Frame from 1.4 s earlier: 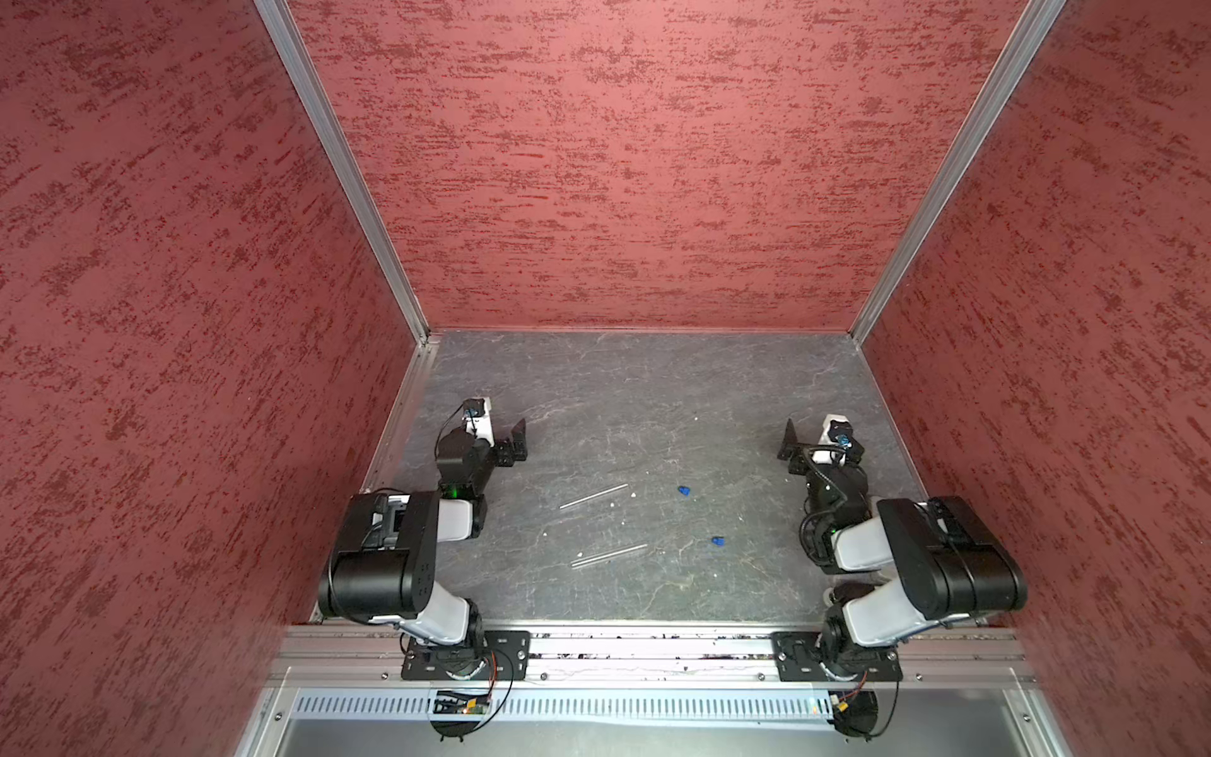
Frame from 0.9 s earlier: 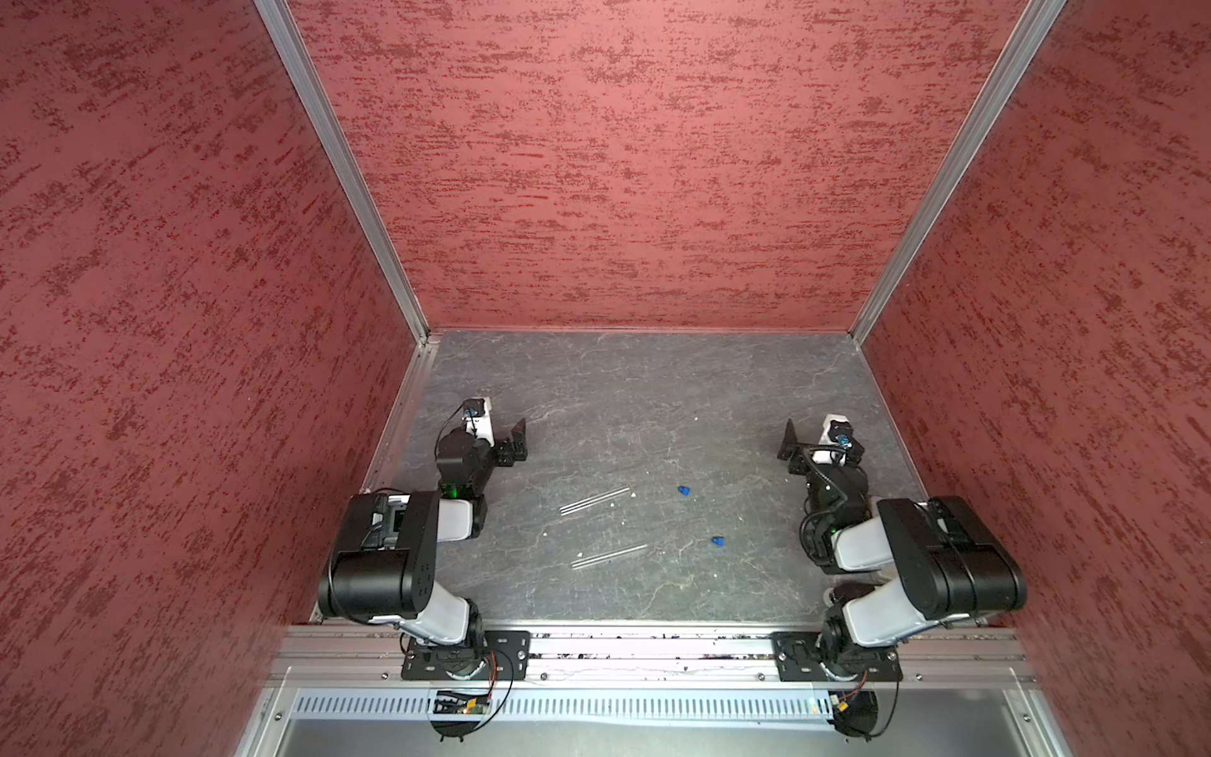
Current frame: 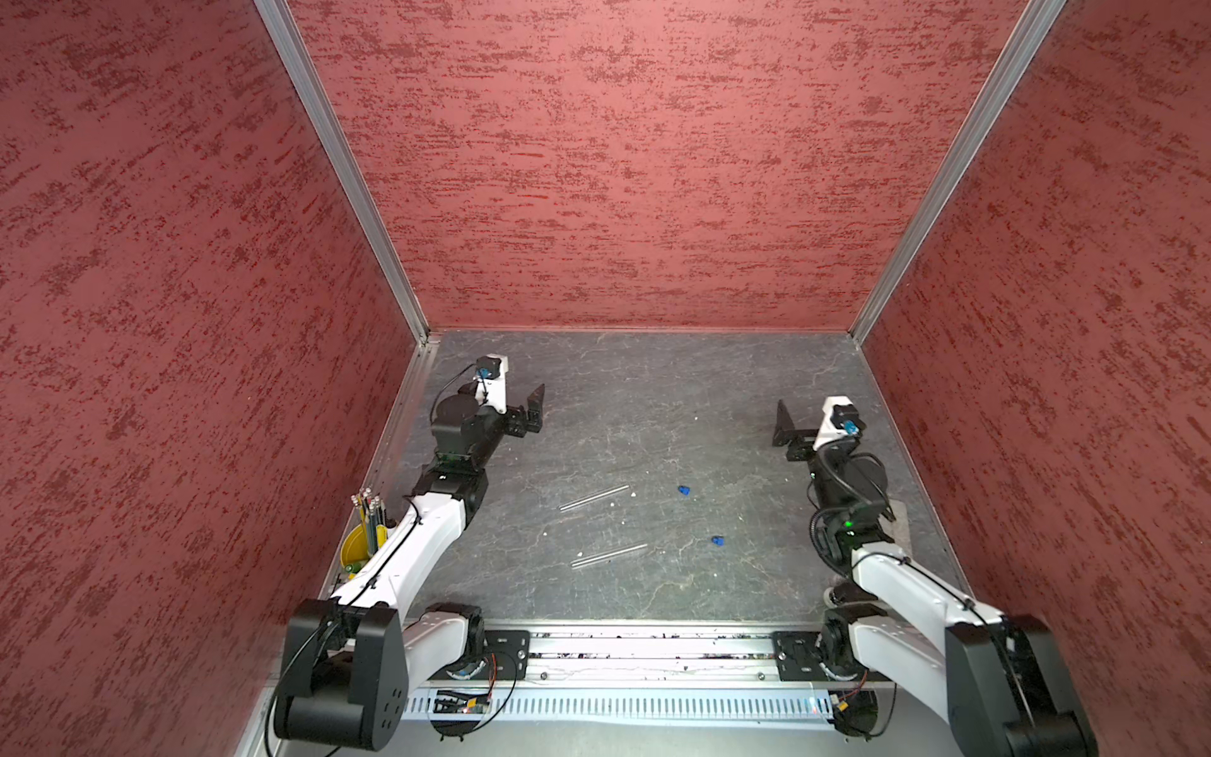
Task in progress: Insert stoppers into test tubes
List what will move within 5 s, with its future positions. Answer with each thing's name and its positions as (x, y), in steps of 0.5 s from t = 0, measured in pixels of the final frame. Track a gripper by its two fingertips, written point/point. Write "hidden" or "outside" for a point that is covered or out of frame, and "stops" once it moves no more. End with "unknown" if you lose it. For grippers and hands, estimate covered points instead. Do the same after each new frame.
robot's left gripper: (495, 379)/(542, 388) (560, 421)/(601, 445) (577, 439)/(614, 470) (578, 442)/(615, 472) (575, 441)/(612, 471) (574, 440)/(611, 471) (572, 440)/(609, 471) (572, 441)/(609, 472) (572, 442)/(609, 473) (575, 446)/(611, 478) (575, 468)/(605, 503)
robot's right gripper: (780, 402)/(831, 400) (721, 455)/(755, 423) (708, 497)/(728, 459) (696, 502)/(707, 472) (694, 502)/(700, 483) (692, 504)/(696, 488) (687, 502)/(691, 488) stops

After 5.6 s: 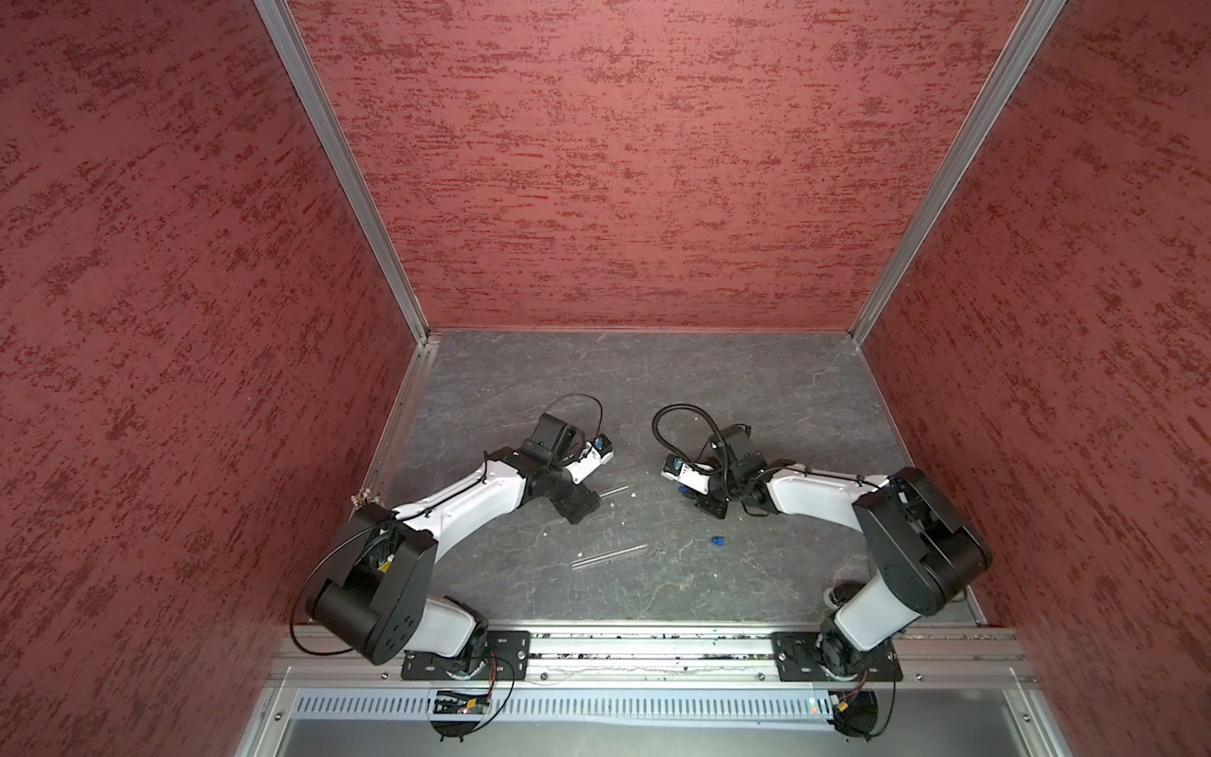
robot's left gripper: (573, 476)/(596, 506) (580, 483)/(597, 506) (586, 494)/(596, 508) (588, 495)/(594, 505) (591, 495)/(595, 502) (596, 493)/(599, 500) (604, 486)/(607, 494) (603, 454)/(609, 475) (593, 467)/(601, 498) stops

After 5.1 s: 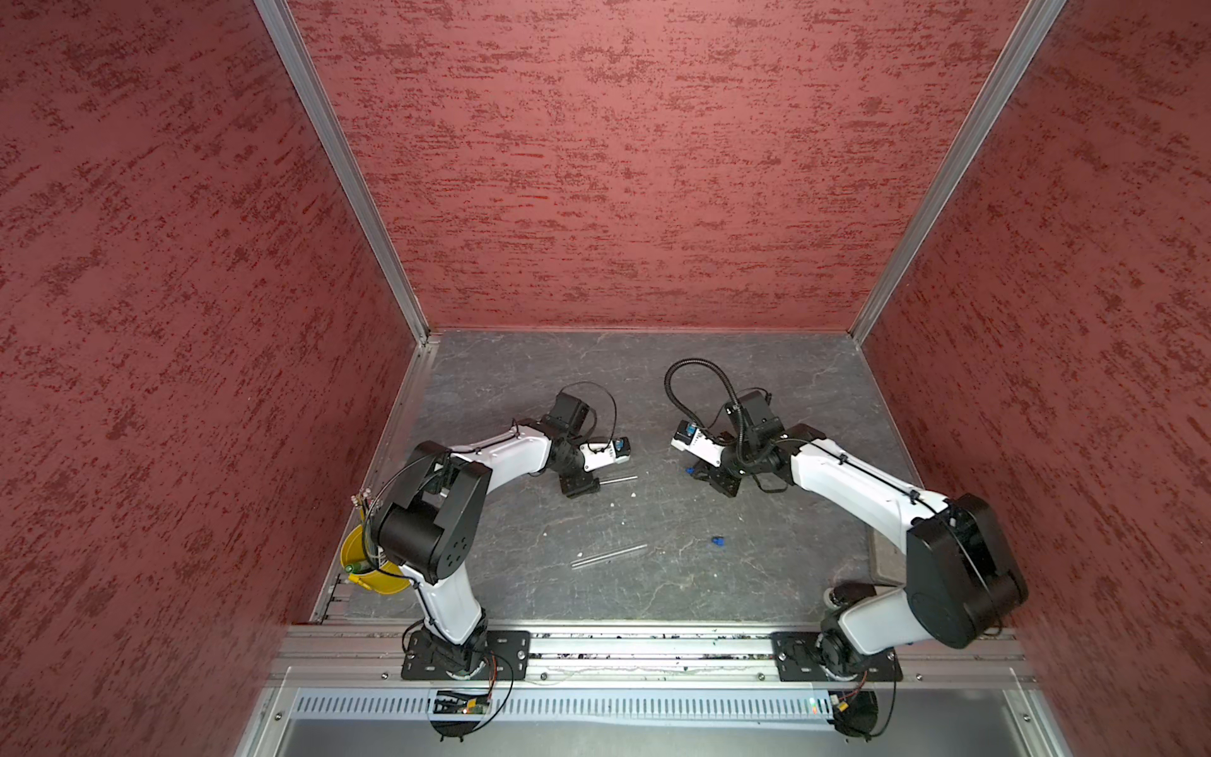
small blue stopper: (691, 471) (692, 471) (693, 472) (693, 473) (685, 474) (670, 477) hidden (498, 450) (503, 456) (507, 450) hidden
robot's left gripper: (591, 464)/(597, 490) (596, 474)/(599, 488) (600, 475)/(601, 482) (600, 475)/(601, 482) (604, 474)/(605, 480) (611, 468)/(611, 474) (607, 463)/(607, 470) (603, 488)/(604, 496) (608, 492)/(609, 505) (605, 481)/(608, 504) (597, 471)/(604, 497)
robot's right gripper: (694, 475)/(696, 470) (696, 477)/(698, 472) (696, 477)/(698, 472) (695, 478)/(697, 473) (687, 478)/(689, 473) (680, 482)/(681, 478) (673, 476)/(674, 473) (683, 464)/(687, 458) (696, 462)/(703, 452) stops

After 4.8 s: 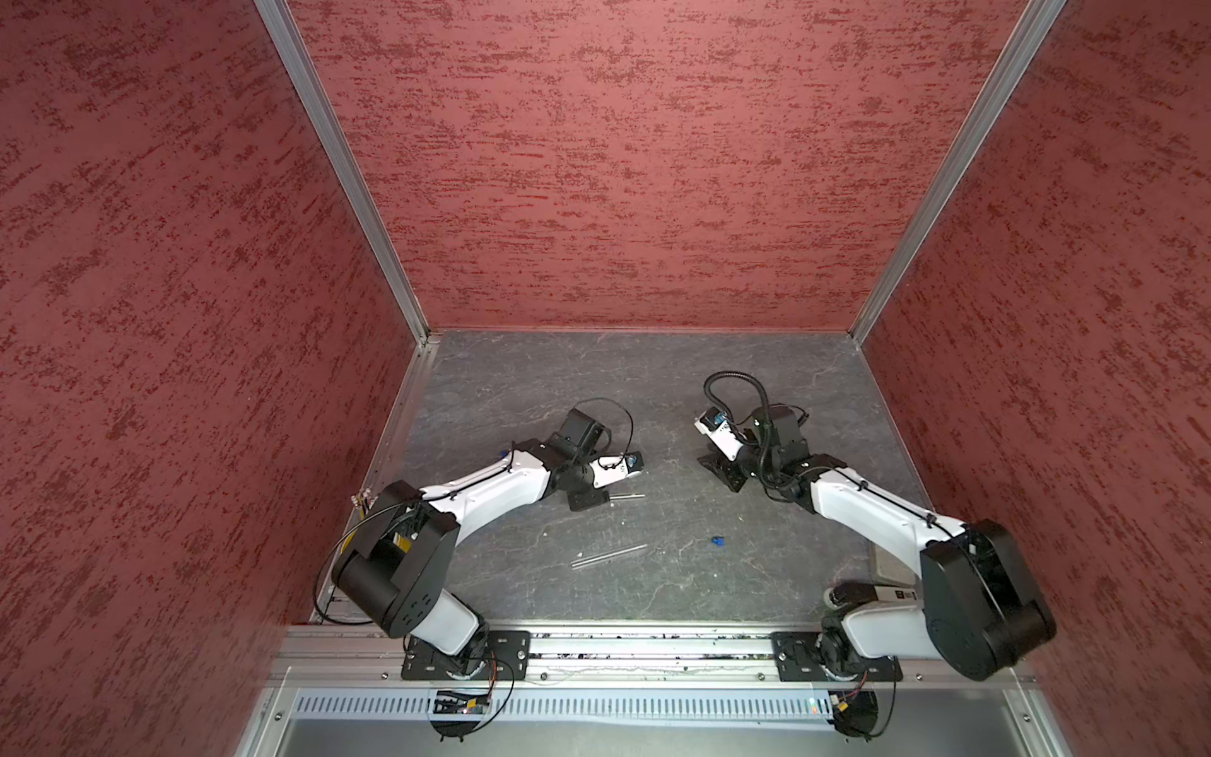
small blue stopper: (717, 541) (717, 541) (717, 541) (717, 541) (717, 541) (717, 541) (717, 540) (717, 539) (717, 539) (717, 538) (706, 519)
robot's left gripper: (599, 474)/(605, 499) (595, 476)/(602, 503) (597, 479)/(603, 507) (599, 482)/(605, 510) (600, 481)/(606, 509) (600, 482)/(606, 509) (599, 487)/(606, 514) (602, 492)/(607, 518) (605, 496)/(609, 515) stops
robot's right gripper: (700, 460)/(709, 447) (708, 480)/(717, 465) (722, 535)/(726, 514) (728, 556)/(730, 535) (719, 553)/(721, 534) (718, 549)/(720, 534) (718, 544)/(719, 534) (718, 543)/(719, 536) (718, 543)/(719, 536) (717, 541)/(718, 534) (708, 526)/(709, 520)

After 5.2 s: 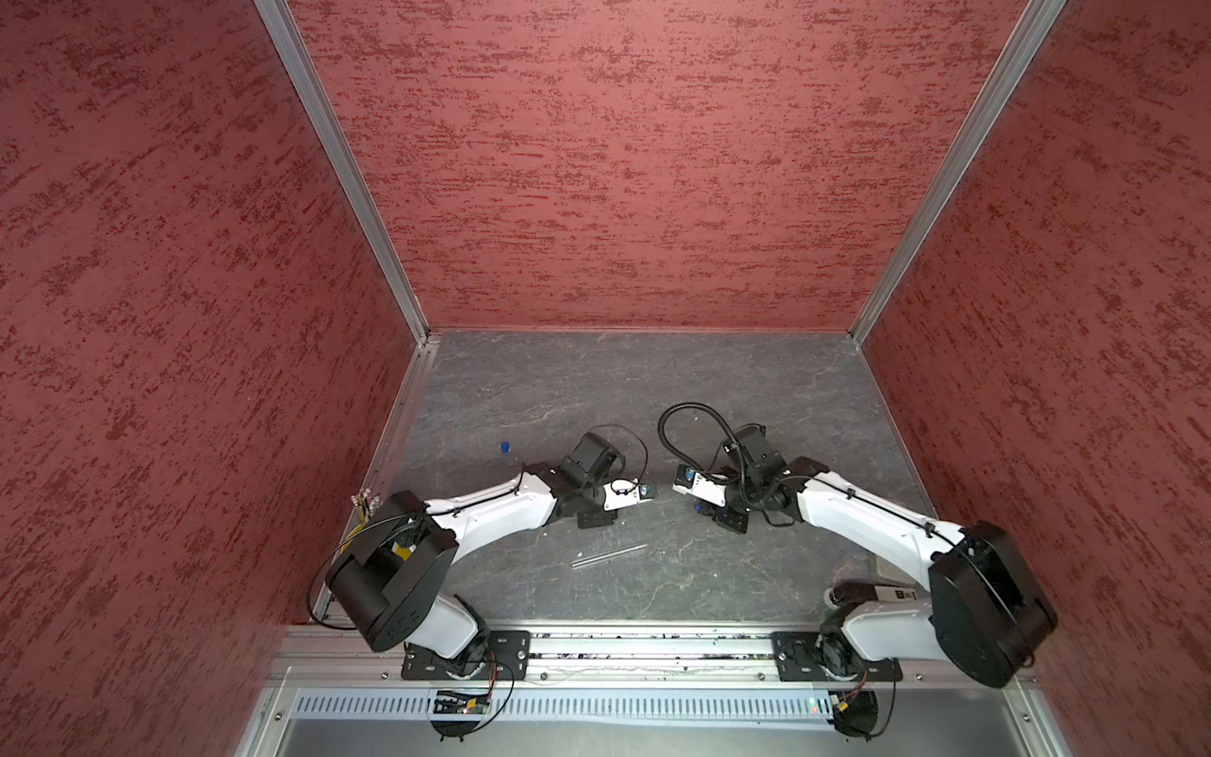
clear glass test tube: (619, 502) (624, 507) (632, 509) (636, 509) (639, 509) stops
robot's left gripper: (614, 497)/(615, 505) (622, 493)/(622, 502) (628, 493)/(628, 502) (632, 493)/(631, 502) stops

